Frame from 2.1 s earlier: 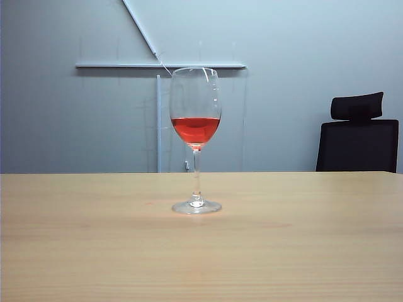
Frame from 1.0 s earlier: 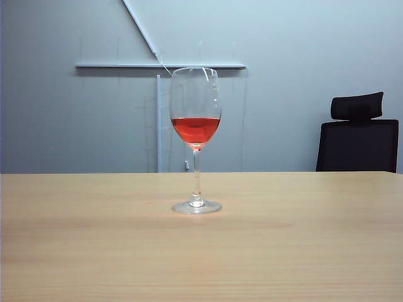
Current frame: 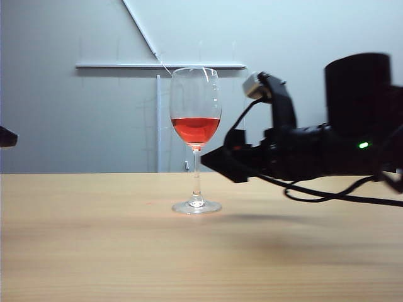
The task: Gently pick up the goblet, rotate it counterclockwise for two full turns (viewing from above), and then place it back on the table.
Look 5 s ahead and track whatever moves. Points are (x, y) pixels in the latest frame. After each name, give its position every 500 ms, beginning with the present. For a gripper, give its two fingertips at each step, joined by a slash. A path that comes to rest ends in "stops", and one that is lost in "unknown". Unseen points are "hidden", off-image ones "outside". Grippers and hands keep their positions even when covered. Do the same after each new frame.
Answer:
goblet with red liquid: (196, 140) (196, 140) (196, 140) (196, 140) (198, 140) (203, 135) (211, 122) (211, 104) (198, 95) (221, 86) (232, 102)
robot's left gripper: (16, 141)/(16, 141) (16, 141)/(16, 141) (16, 141)/(16, 141) (16, 141)/(16, 141) (16, 141)/(16, 141) (16, 140)/(16, 140) (16, 140)/(16, 140) (15, 130)/(15, 130) stops
robot's right gripper: (203, 161)/(228, 160) (180, 169)/(205, 167) (174, 166)/(199, 165) (179, 164)/(193, 164) (184, 164)/(189, 164) (185, 163)/(187, 163) (190, 140)/(192, 141) (208, 120)/(210, 120) (194, 124)/(196, 123) (203, 116)/(206, 117) (213, 133)/(215, 134)

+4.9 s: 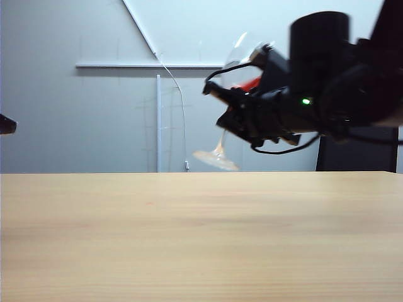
goblet with red liquid: (237, 101) (218, 103) (193, 100) (201, 104) (202, 124) (198, 135) (196, 140) stops
robot's left gripper: (15, 128)/(15, 128) (14, 122)/(14, 122) (14, 120)/(14, 120) (14, 120)/(14, 120) (13, 117)/(13, 117) (13, 116)/(13, 116) (13, 116)/(13, 116) outside outside outside outside
robot's right gripper: (220, 123)/(221, 124) (209, 129)/(211, 129) (183, 133)/(185, 132) (189, 131)/(191, 131) (187, 156)/(189, 156) (186, 162)/(188, 162) (181, 164)/(195, 164) (212, 137)/(234, 139) (291, 71)/(291, 71) (328, 42)/(328, 42) (329, 43)/(329, 43)

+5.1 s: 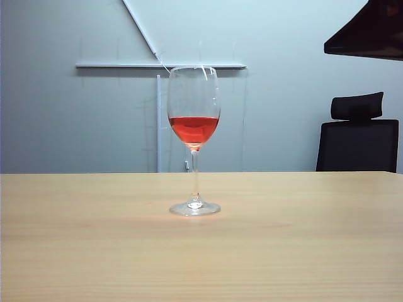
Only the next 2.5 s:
robot's right gripper: (329, 43)/(329, 43) (396, 42)/(396, 42) outside outside outside outside

